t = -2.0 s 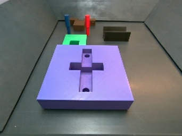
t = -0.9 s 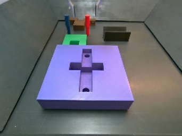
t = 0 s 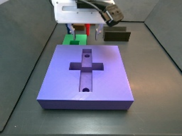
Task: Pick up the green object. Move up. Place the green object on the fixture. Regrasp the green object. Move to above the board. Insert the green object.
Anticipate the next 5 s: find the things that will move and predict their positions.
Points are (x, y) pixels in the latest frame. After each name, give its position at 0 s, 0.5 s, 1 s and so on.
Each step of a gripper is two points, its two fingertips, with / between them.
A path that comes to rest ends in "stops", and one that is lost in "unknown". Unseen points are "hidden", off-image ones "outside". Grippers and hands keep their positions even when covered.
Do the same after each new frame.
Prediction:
green U-shaped block: (75, 42) (75, 42) (75, 42) (75, 42) (75, 42) (75, 42) (75, 42) (75, 41) (75, 41) (76, 38) (76, 33)
gripper: (96, 39)/(75, 39) (93, 45)/(73, 45) (92, 47)/(73, 46) (91, 48)/(72, 48) (90, 50)/(71, 49) (90, 50)/(71, 49) (90, 50)/(71, 49) (87, 48)/(78, 48) (86, 48)/(78, 47) (87, 47)/(79, 47) (88, 38)/(79, 37)

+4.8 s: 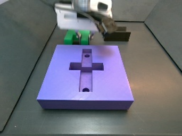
green U-shaped block: (77, 35) (75, 29) (83, 30) (98, 28) (110, 22) (117, 17) (119, 16) (120, 22) (118, 26) (118, 29) (117, 30)
gripper: (89, 45)/(80, 44) (88, 37)/(79, 36) (97, 36)/(88, 36) (111, 32)/(102, 33) (125, 23)/(115, 24) (133, 14)/(122, 15) (134, 12)/(124, 12) (134, 19)/(125, 19) (132, 23)/(123, 24) (134, 26)/(119, 26) (138, 21)/(119, 21)

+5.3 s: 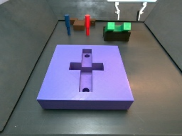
gripper: (138, 19)/(119, 20) (137, 19)/(119, 19) (138, 19)/(119, 19) (138, 19)/(119, 19) (139, 21)/(120, 22) (139, 23)/(121, 24) (137, 28)/(119, 28) (137, 28)/(119, 28) (132, 28)/(124, 28) stops

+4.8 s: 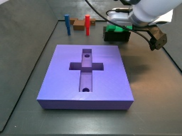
green U-shaped block: (118, 29) hidden hidden hidden hidden hidden (75, 4) (89, 19) (89, 40) (86, 50) (84, 52)
gripper: (131, 27)/(123, 27) (133, 21)/(125, 21) outside outside outside outside outside (118, 7)/(100, 7) (112, 31)/(97, 33) (107, 41)/(93, 41) (104, 44)/(90, 44)

